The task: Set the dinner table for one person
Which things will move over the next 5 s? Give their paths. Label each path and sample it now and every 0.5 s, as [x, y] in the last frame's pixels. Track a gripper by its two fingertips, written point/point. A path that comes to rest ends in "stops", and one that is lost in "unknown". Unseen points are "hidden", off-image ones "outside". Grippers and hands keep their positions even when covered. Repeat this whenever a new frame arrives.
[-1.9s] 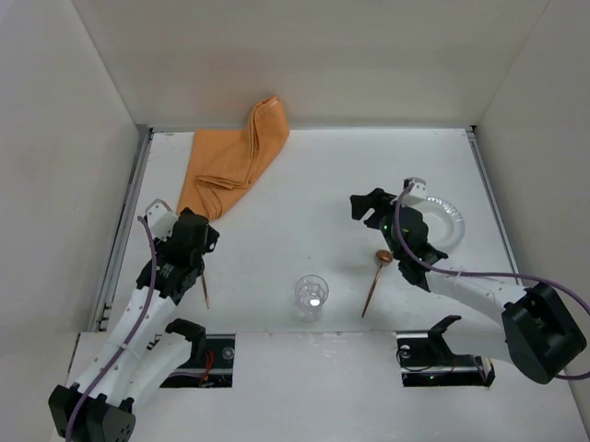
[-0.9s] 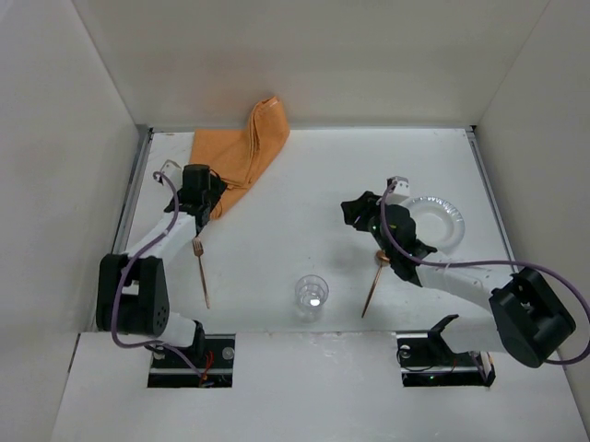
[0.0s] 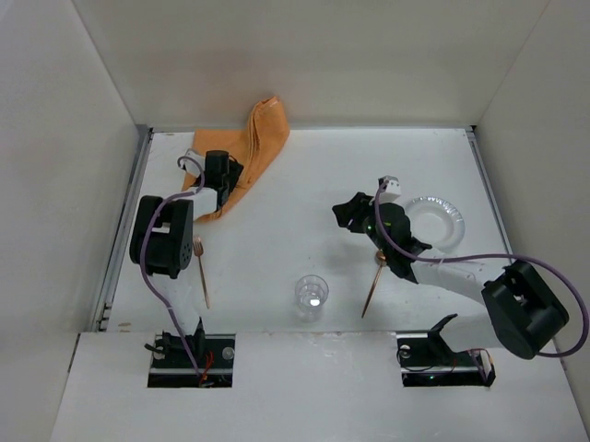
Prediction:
orange cloth placemat: [232, 158] [232, 158] [241, 166] [261, 175] [280, 185] [297, 193] [297, 193] [295, 195] [292, 209] [292, 220] [292, 220]
robot's left gripper: [229, 184]/[238, 167] [236, 175]/[239, 171] [277, 184]/[279, 180] [345, 229]/[351, 222] [284, 216]/[298, 206] [225, 246]/[239, 234] [224, 238]/[236, 227] [226, 238]/[228, 235] [224, 254]/[227, 252] [217, 269]/[222, 265] [219, 260]/[230, 252]
robot's right gripper: [334, 206]/[345, 208] [332, 207]/[343, 208] [336, 205]/[348, 207] [365, 193]/[377, 198] [356, 207]/[360, 208] [335, 215]/[351, 218] [346, 239]/[366, 241] [365, 236]/[365, 236] [371, 241]/[371, 241] [368, 257]/[371, 258] [360, 243]/[366, 244]

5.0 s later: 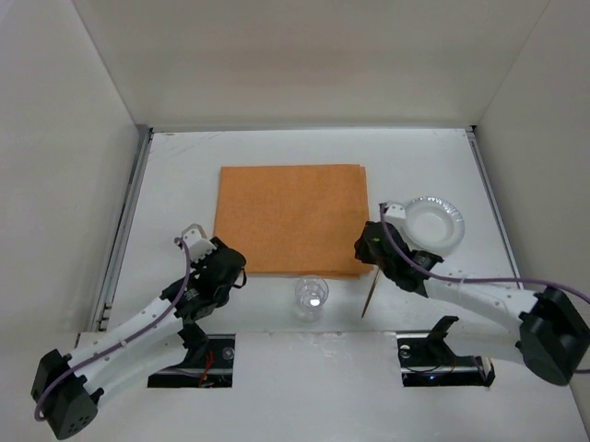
white plate: [432, 223] [432, 223] [432, 223] [432, 223] [432, 223] [435, 218] [435, 212] [348, 198] [295, 205] [286, 212] [287, 215]
robot's left gripper: [221, 258]/[232, 250] [238, 232]/[252, 225] [246, 223]/[262, 217] [254, 224]/[269, 219] [256, 225]/[270, 219] [256, 225]/[271, 220] [256, 226]/[270, 220] [237, 227]/[251, 220] [226, 226]/[239, 217] stops
robot's right gripper: [356, 244]/[361, 245] [341, 257]/[348, 258] [433, 217]/[443, 233] [447, 237]/[454, 255] [445, 241]/[449, 254] [446, 236]/[446, 238] [454, 224]/[454, 225] [366, 195]/[367, 195] [309, 202]/[310, 202] [303, 210]/[307, 214] [315, 208]/[327, 215]

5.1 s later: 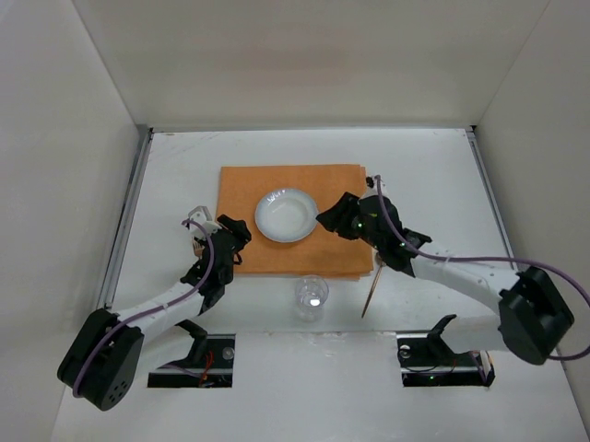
clear drinking glass: [312, 294] [311, 294] [311, 284] [320, 240] [338, 194] [345, 181] stops
copper spoon: [376, 282] [376, 282] [376, 282] [376, 282] [376, 282] [376, 282] [376, 282] [376, 282] [376, 282] [371, 275] [353, 236]
robot's right gripper: [318, 217]/[328, 220] [310, 279]/[322, 274] [317, 280]/[317, 280] [335, 216]/[335, 216] [354, 176]/[354, 176] [354, 178]/[362, 179] [378, 210]/[378, 210] [377, 281]/[382, 282] [372, 281]/[377, 283] [374, 281]/[374, 281] [355, 234]/[355, 234]

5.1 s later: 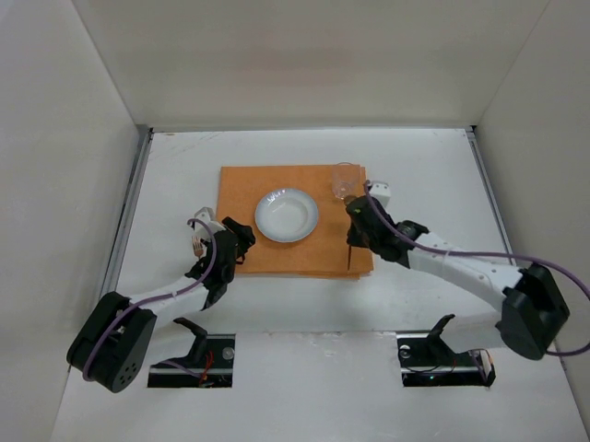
copper spoon: [351, 231] [339, 234] stops
copper fork: [202, 271] [202, 271] [202, 271] [202, 271] [202, 271] [202, 271] [202, 271] [201, 272] [200, 274] [205, 266] [231, 234]
robot's left gripper: [236, 235]/[248, 226] [234, 235]/[247, 226] [234, 235]/[247, 226] [234, 227]/[240, 223] [194, 257]/[202, 252] [194, 274]/[202, 269] [196, 276]/[204, 271] [197, 277]/[204, 273] [200, 276]/[204, 273] [199, 273]/[203, 271] [234, 232]/[238, 231]
robot's right gripper: [351, 232]/[351, 232] [340, 229]/[340, 229] [334, 235]/[344, 236] [345, 214]/[346, 214] [341, 221]/[344, 221] stops

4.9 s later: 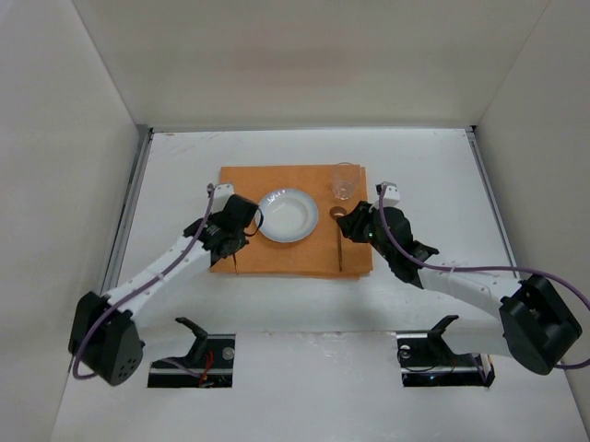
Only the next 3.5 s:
copper fork: [230, 237] [237, 227] stops
robot's left gripper: [228, 240]/[232, 239] [236, 226]/[240, 227] [239, 226]/[243, 226] [237, 231]/[243, 232] [227, 214]/[244, 214] [184, 236]/[196, 226] [167, 254]/[175, 240] [177, 252]/[187, 237]
robot's right gripper: [338, 218]/[344, 219] [337, 220]/[344, 220] [337, 221]/[344, 222] [337, 221]/[344, 222] [337, 221]/[343, 222] [375, 212]/[377, 213] [381, 216]/[392, 223] [380, 213]/[391, 221]

